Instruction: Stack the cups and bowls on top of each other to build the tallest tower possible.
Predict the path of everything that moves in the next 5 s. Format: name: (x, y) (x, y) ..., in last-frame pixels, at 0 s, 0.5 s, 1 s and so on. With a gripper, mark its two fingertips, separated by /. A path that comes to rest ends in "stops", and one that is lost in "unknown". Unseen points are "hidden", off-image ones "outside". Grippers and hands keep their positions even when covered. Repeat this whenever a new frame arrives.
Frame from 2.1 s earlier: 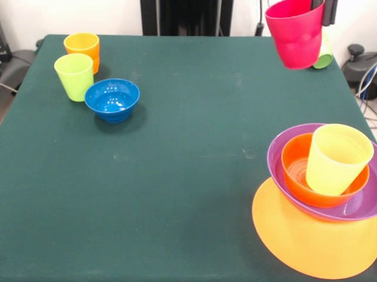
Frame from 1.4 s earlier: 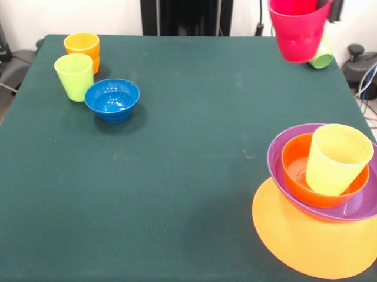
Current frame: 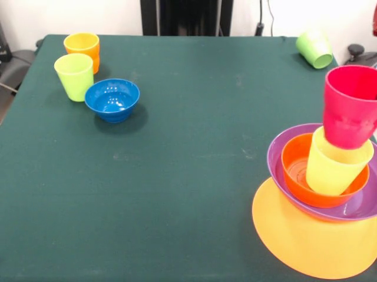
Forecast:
pink cup: (354, 105) (344, 108) (350, 105) (362, 114) (360, 117) (367, 112) (365, 112) (343, 115) (339, 115) (334, 115) (336, 117)
yellow cup: (338, 159) (338, 159) (338, 159) (338, 159) (338, 159) (338, 159) (337, 159) (337, 159) (335, 159) (329, 159) (328, 157)
robot gripper: (376, 102)/(376, 106) (367, 105)/(376, 108) (374, 102)/(376, 106) (376, 112)/(376, 115) (376, 114)/(376, 118) (376, 110)/(376, 113) (375, 110)/(376, 114) (364, 113)/(376, 118) (359, 114)/(373, 120) (353, 114)/(368, 120) (355, 116)/(370, 121)

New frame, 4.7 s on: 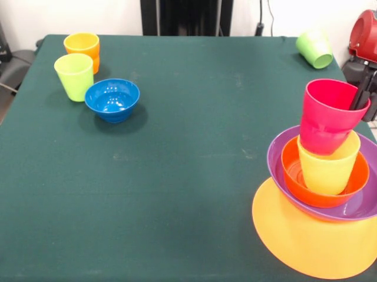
pink cup: (332, 115) (339, 118) (350, 121) (354, 123) (352, 125) (354, 130) (351, 132) (344, 133) (335, 135) (331, 151) (331, 151)
yellow cup: (328, 159) (328, 155) (336, 154) (340, 153) (337, 153) (337, 156) (334, 158) (330, 158) stops
robot gripper: (352, 114)/(367, 120) (357, 117)/(372, 122) (368, 120)/(375, 126) (373, 122)/(376, 127) (371, 123)/(376, 129) (373, 128)/(376, 133) (370, 129)/(376, 135) (363, 130)/(375, 135) (353, 129)/(370, 137) (327, 133)/(371, 143) (330, 131)/(374, 140)

